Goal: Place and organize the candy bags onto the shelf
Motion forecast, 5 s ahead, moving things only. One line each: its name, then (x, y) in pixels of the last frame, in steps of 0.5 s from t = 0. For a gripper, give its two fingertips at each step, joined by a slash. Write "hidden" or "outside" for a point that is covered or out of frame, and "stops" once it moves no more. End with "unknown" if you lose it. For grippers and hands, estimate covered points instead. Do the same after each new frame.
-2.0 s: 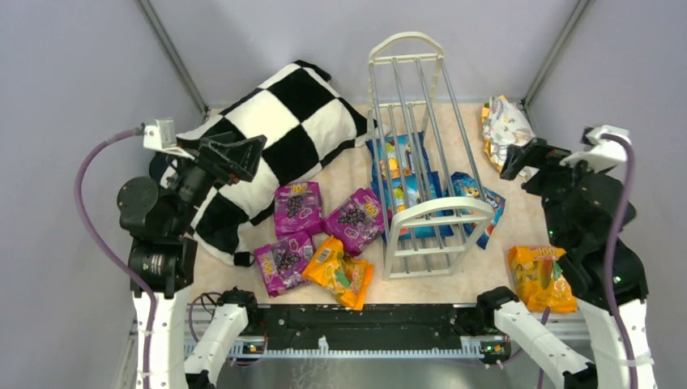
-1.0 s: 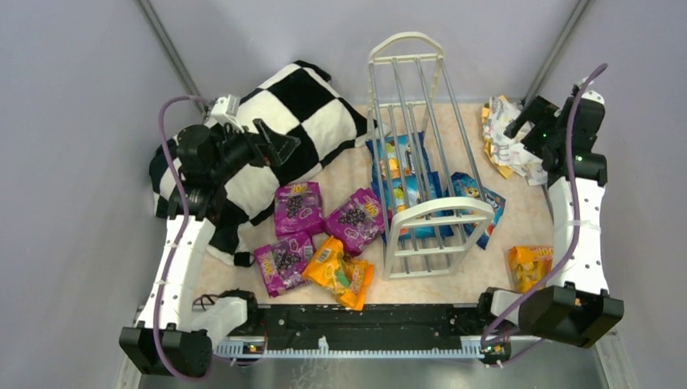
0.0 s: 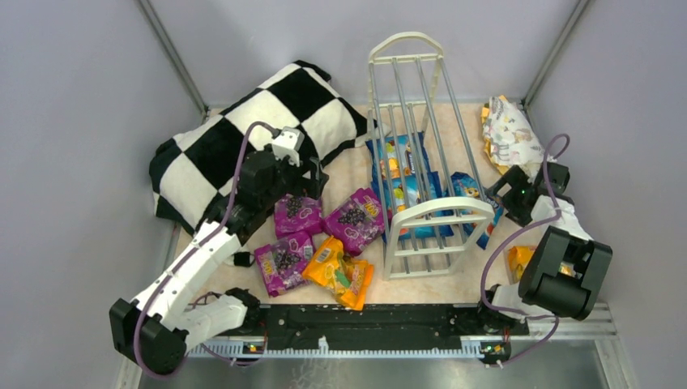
purple candy bag: (355, 221) (355, 221) (355, 221) (356, 221) (353, 214) (335, 186) (339, 126) (352, 102) (354, 101) (353, 100) (363, 95)
robot's left gripper: (299, 167)/(327, 176) (310, 177)/(336, 185) (343, 204)/(363, 208) (353, 209)/(367, 214) (354, 206)/(354, 206) (330, 182)/(330, 182) (323, 119)/(323, 119) (344, 94)/(344, 94) (343, 93)/(343, 93) (346, 92)/(346, 92) (341, 84)/(346, 86)
robot's right gripper: (486, 193)/(507, 214) (485, 191)/(506, 211) (480, 166)/(505, 181) (478, 161)/(503, 176) (474, 162)/(500, 176) (478, 144)/(504, 158) (460, 78)/(487, 88) (360, 94)/(381, 95) (342, 107)/(368, 108) (341, 108)/(361, 110) (349, 105)/(356, 107)

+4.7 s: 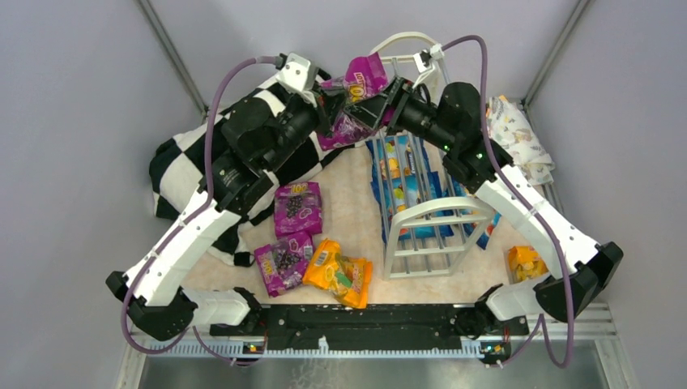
purple candy bag: (354, 101) (371, 91) (388, 77) (401, 65) (402, 69) (405, 70) stops
robot's left gripper: (346, 90)/(346, 90) (323, 65)/(348, 75) (278, 62)/(316, 74) (278, 113)/(317, 123) (265, 119)/(305, 126) (265, 120)/(305, 126) (264, 119)/(304, 126) (266, 120)/(305, 126) (267, 120)/(306, 126) (273, 122)/(311, 129) (283, 124)/(319, 132)
robot's right gripper: (346, 107)/(357, 108) (357, 107)/(362, 110) (398, 75)/(400, 81) (401, 63)/(403, 71) (405, 67)/(407, 75) (407, 56)/(417, 73) (427, 61)/(437, 70) (449, 76)/(451, 77) (451, 72)/(458, 82) (456, 81)/(461, 93) (440, 80)/(443, 88)

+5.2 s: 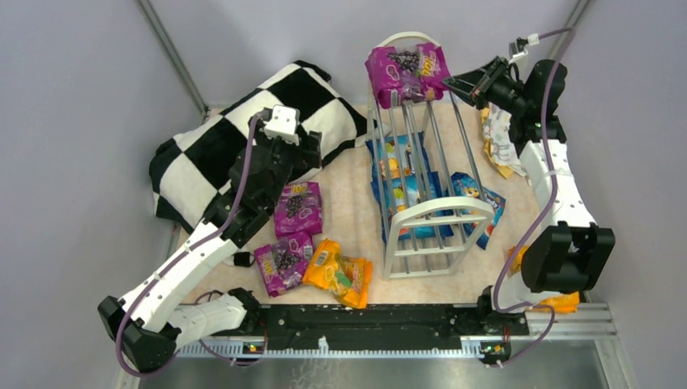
orange candy bag: (339, 274) (339, 274) (339, 274) (339, 274) (339, 274) (340, 275) (340, 276) (350, 281) (354, 273) (346, 260) (330, 235)
robot's left gripper: (283, 124)/(319, 133) (283, 124)/(319, 133) (285, 125)/(321, 133) (290, 135)/(325, 141) (293, 161)/(325, 165) (311, 229)/(337, 228) (315, 260)/(339, 259) (323, 273)/(344, 274) (327, 269)/(340, 267) (329, 252)/(331, 252) (316, 228)/(317, 228)
robot's right gripper: (444, 80)/(444, 81) (453, 84)/(453, 84) (455, 82)/(455, 82) (450, 86)/(450, 86) (477, 86)/(497, 96) (473, 145)/(502, 152) (473, 149)/(504, 153) (468, 144)/(498, 150) (463, 142)/(492, 148) (460, 141)/(488, 147) (458, 139)/(485, 146)

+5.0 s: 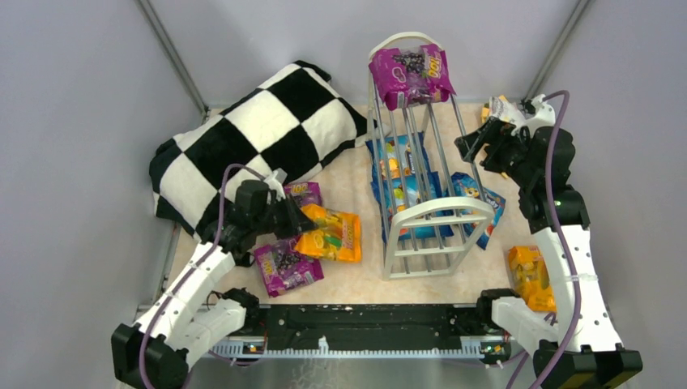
orange candy bag: (328, 233) (343, 198) (358, 163) (372, 128) (400, 125) (409, 123) stops
robot's left gripper: (315, 226)/(316, 226) (294, 172)/(295, 172) (317, 136)/(317, 136) (352, 118)/(352, 118) (385, 112)/(385, 112) (387, 111)/(387, 111) (384, 117)/(384, 103) (340, 134)/(344, 114) (293, 211)/(316, 205) (257, 247)/(280, 226) (275, 259)/(295, 238)
robot's right gripper: (458, 139)/(485, 146) (458, 132)/(485, 139) (458, 123)/(484, 132) (459, 121)/(485, 130) (461, 120)/(487, 129) (463, 120)/(489, 129) (463, 120)/(490, 129) (463, 121)/(490, 129) (470, 125)/(500, 133) (465, 127)/(494, 134) (461, 131)/(490, 138)

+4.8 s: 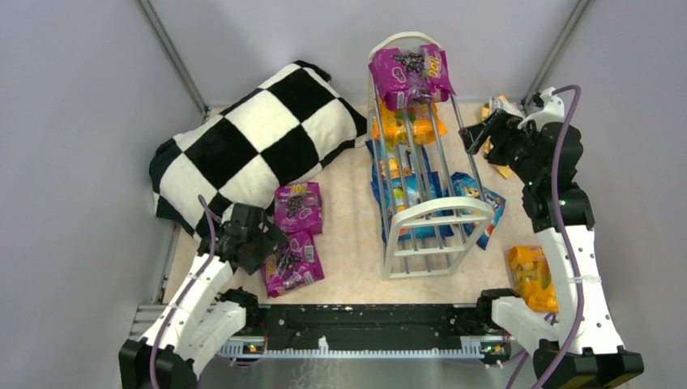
purple candy bag: (297, 208) (297, 208) (297, 208) (297, 208) (297, 207) (298, 208) (299, 212) (306, 147) (349, 92) (400, 96) (435, 123)
purple candy bag: (289, 263) (310, 269) (320, 272) stops
robot's left gripper: (264, 262)/(286, 241) (299, 251)/(319, 235) (292, 236)/(311, 215) (301, 243)/(306, 215) (299, 231)/(298, 213) (299, 221)/(297, 214) (298, 220)/(298, 217) (296, 155)/(297, 154) (335, 89)/(336, 89) (388, 85)/(388, 85) (420, 112)/(420, 112)

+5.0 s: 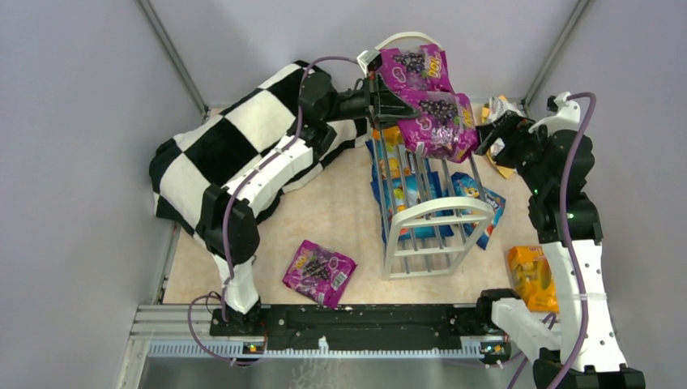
purple candy bag: (437, 125) (427, 116) (421, 111) stops
purple candy bag: (319, 273) (319, 273) (319, 273) (319, 273) (319, 273) (319, 273) (319, 273) (317, 266) (317, 258) (321, 258) (327, 256)
robot's left gripper: (419, 111)/(419, 111) (402, 109)/(402, 109) (392, 106)/(391, 92) (341, 121)/(352, 116) (312, 231)/(332, 228) (324, 264)/(345, 267) (305, 270)/(332, 264) (302, 242)/(328, 232) (336, 197)/(362, 198) (283, 243)/(311, 234) (329, 222)/(350, 209)

